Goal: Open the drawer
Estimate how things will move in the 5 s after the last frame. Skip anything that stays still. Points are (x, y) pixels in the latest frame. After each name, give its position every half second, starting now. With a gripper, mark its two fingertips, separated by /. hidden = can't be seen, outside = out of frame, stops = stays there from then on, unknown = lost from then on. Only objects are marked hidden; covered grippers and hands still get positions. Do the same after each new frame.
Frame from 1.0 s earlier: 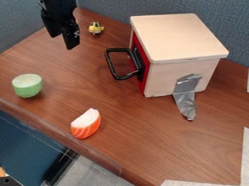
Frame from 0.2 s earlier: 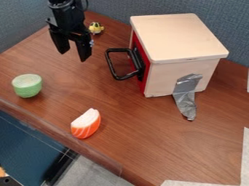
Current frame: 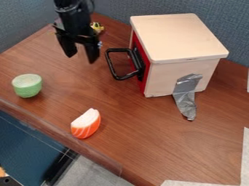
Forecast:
red-fronted wooden drawer: (164, 61) (164, 61) (164, 61) (164, 61) (164, 60) (158, 60) (147, 60) (133, 61) (122, 61) (116, 61) (115, 63)
black robot gripper: (70, 57)/(92, 63) (84, 60)/(107, 64) (93, 62)/(118, 63) (97, 70)/(122, 69) (102, 73)/(117, 73) (98, 72)/(108, 72) (87, 71)/(96, 71) (73, 69)/(82, 69) (62, 69)/(71, 68) (55, 70)/(64, 69) (54, 72)/(63, 70)

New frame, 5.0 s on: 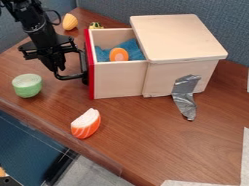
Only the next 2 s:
black robot gripper: (54, 72)/(63, 70) (53, 72)/(63, 71) (48, 71)/(67, 69) (31, 40)/(59, 41) (25, 30)/(54, 32)

